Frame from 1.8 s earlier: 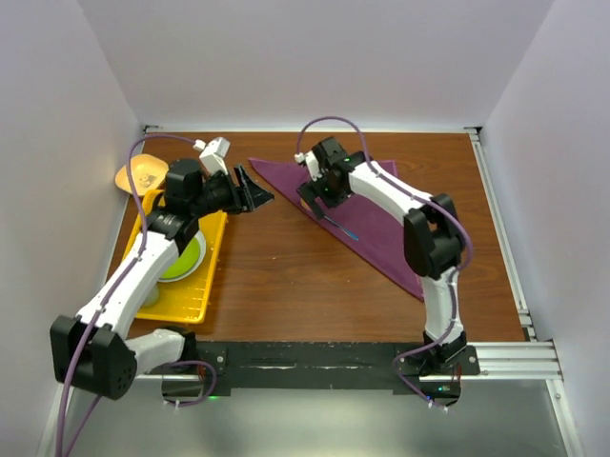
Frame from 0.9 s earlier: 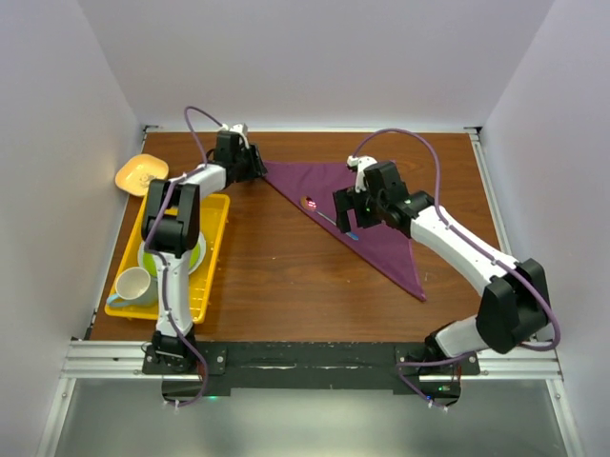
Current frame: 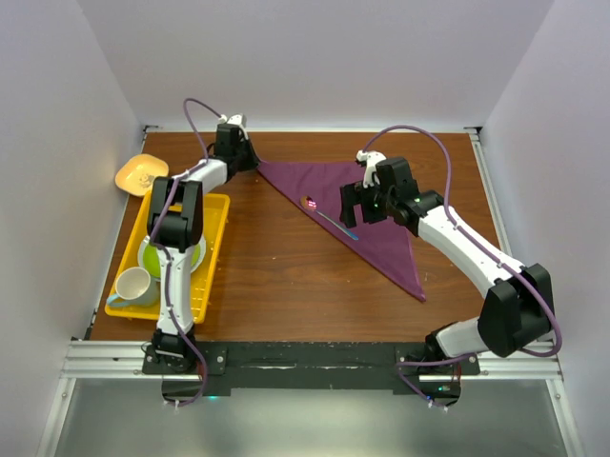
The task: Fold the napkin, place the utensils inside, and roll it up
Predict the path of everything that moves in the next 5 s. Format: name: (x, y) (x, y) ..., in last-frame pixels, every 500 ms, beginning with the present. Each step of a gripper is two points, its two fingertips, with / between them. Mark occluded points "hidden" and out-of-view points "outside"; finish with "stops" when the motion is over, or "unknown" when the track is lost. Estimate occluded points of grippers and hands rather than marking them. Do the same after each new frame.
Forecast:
robot's left gripper: (259, 161)/(259, 161) (299, 167)/(299, 167) (331, 195)/(331, 195) (337, 207)/(337, 207) (341, 215)/(342, 215) (342, 224)/(354, 226) (334, 198)/(341, 198) (318, 208)/(325, 207) (317, 207)/(323, 207) (317, 214)/(323, 213) (315, 213)/(321, 212)
robot's right gripper: (342, 218)/(370, 209) (343, 223)/(371, 215) (350, 226)/(378, 218) (352, 230)/(381, 222) (352, 233)/(381, 225) (355, 232)/(384, 228) (356, 225)/(383, 228) (342, 239)/(356, 241) (341, 240)/(350, 240) (348, 240)/(349, 240) (349, 235)/(358, 235)

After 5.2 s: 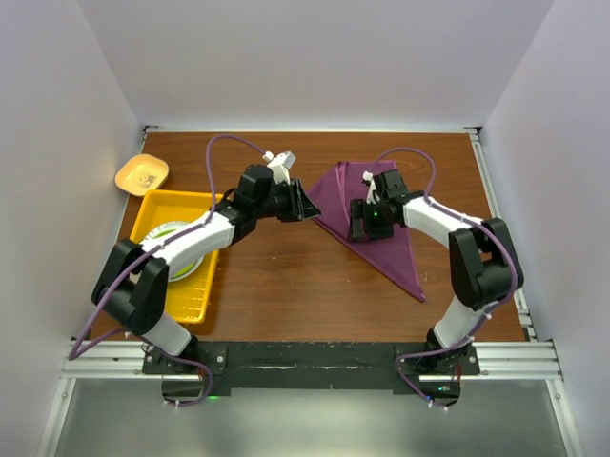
robot's left gripper: (313, 212)/(319, 212) (310, 221)/(316, 221) (288, 245)/(295, 245) (286, 254)/(294, 253) (287, 237)/(296, 236) (283, 237)/(291, 237) (282, 237)/(291, 236) (281, 238)/(290, 237) (280, 239)/(288, 238) (275, 246)/(284, 245) (275, 248)/(284, 248)
robot's right gripper: (349, 238)/(369, 238) (343, 231)/(369, 235) (346, 231)/(366, 234) (351, 239)/(368, 232) (351, 240)/(361, 230) (350, 241)/(357, 234) (352, 239)/(352, 239) (359, 231)/(359, 231) (355, 244)/(366, 235) (407, 251)/(429, 266) (421, 290)/(431, 305)

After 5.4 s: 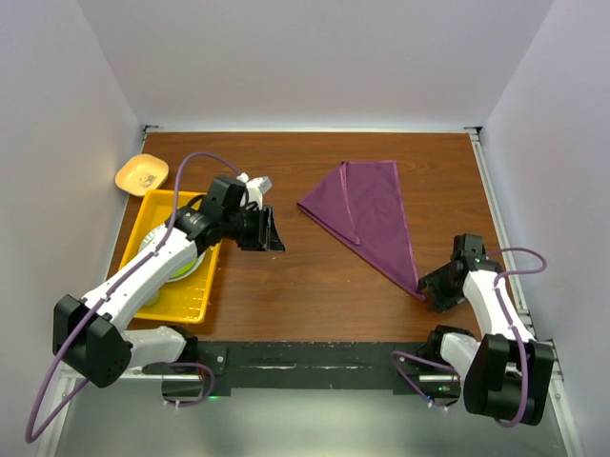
purple napkin: (367, 215) (365, 213) (363, 210) (355, 203) stops
robot's left gripper: (275, 249)/(284, 249) (275, 248)/(283, 249) (272, 249)/(281, 249) (267, 247)/(276, 247) (265, 246)/(275, 245) (266, 246)/(276, 245) (266, 246)/(276, 245) (265, 243)/(284, 241) (291, 195)/(312, 194) (301, 192)/(320, 193) (307, 195)/(318, 195)
robot's right gripper: (418, 291)/(427, 305) (421, 295)/(422, 297) (395, 223)/(395, 223) (339, 192)/(339, 192) (324, 195)/(324, 195) (317, 199)/(317, 199) (313, 202)/(314, 201) (297, 194)/(314, 191) (378, 169)/(396, 176) (375, 185)/(391, 190) (375, 185)/(391, 190)

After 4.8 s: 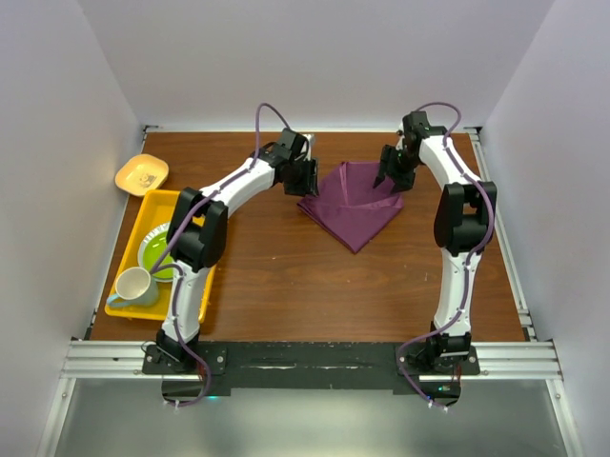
robot's left gripper: (305, 194)/(317, 195) (306, 195)/(318, 195) (305, 201)/(315, 201) (310, 201)/(311, 201) (311, 197)/(311, 197) (308, 199)/(308, 199) (304, 198)/(304, 198) (288, 191)/(305, 191) (249, 212)/(269, 210) (241, 230)/(260, 226) (241, 231)/(260, 227)
robot's right gripper: (376, 186)/(391, 192) (376, 186)/(390, 191) (375, 187)/(389, 192) (379, 192)/(389, 195) (390, 198)/(399, 202) (392, 204)/(401, 207) (395, 210)/(400, 212) (401, 187)/(421, 191) (318, 218)/(339, 204) (311, 233)/(328, 217) (317, 229)/(330, 216)

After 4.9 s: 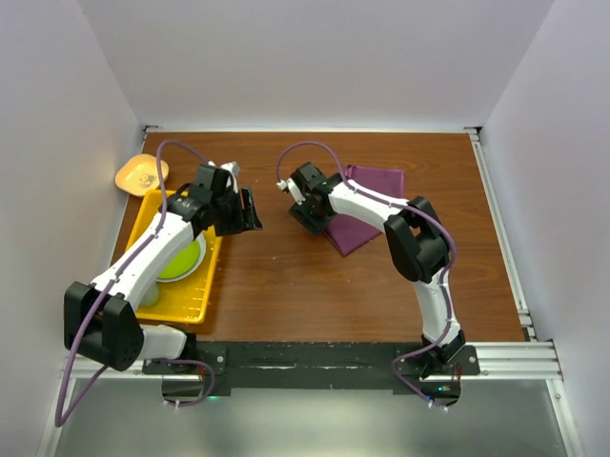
purple napkin: (353, 204) (353, 204) (352, 205) (351, 206) (351, 206) (351, 207) (353, 208) (351, 209) (349, 209) (345, 214) (341, 219)
robot's left gripper: (241, 231)/(260, 227) (247, 234)/(266, 229) (270, 232)/(287, 220) (288, 228)/(301, 208) (298, 214)/(308, 198) (305, 215)/(314, 204) (307, 213)/(307, 213) (306, 217)/(306, 217) (303, 220)/(303, 220) (288, 221)/(298, 212) (281, 217)/(298, 203)
robot's right gripper: (316, 231)/(328, 218) (320, 227)/(327, 220) (324, 221)/(324, 221) (321, 222)/(322, 221) (320, 222)/(321, 221) (319, 222)/(319, 222) (314, 230)/(325, 222) (311, 241)/(326, 227) (314, 231)/(318, 228) (309, 230)/(309, 230) (311, 234)/(311, 234)

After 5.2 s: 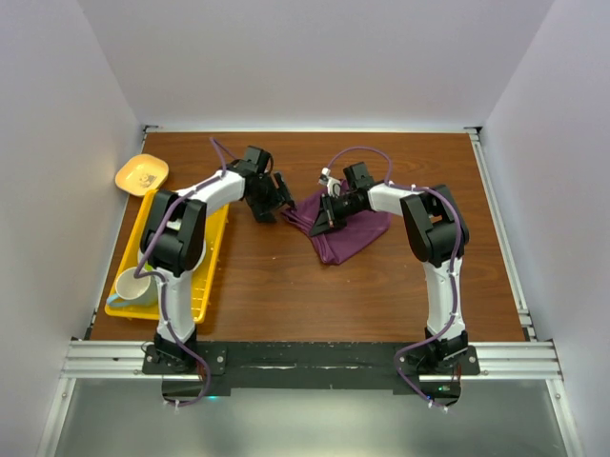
purple napkin: (341, 220) (341, 220) (343, 219) (340, 218) (340, 216) (341, 216) (340, 216) (339, 220) (344, 227) (347, 230) (349, 231)
robot's left gripper: (276, 220)/(295, 208) (287, 216)/(298, 209) (293, 217)/(294, 216) (291, 221)/(292, 220) (291, 223)/(292, 222) (291, 220)/(292, 220) (290, 220)/(291, 220) (279, 206)/(294, 198) (283, 225)/(291, 220) (300, 231)/(307, 226) (303, 234)/(309, 230)
robot's right gripper: (311, 235)/(311, 235) (311, 236)/(311, 236) (313, 234)/(314, 234) (304, 236)/(319, 227) (297, 242)/(310, 225) (300, 244)/(311, 230) (305, 234)/(305, 234) (304, 235)/(304, 235) (309, 238)/(309, 238) stops

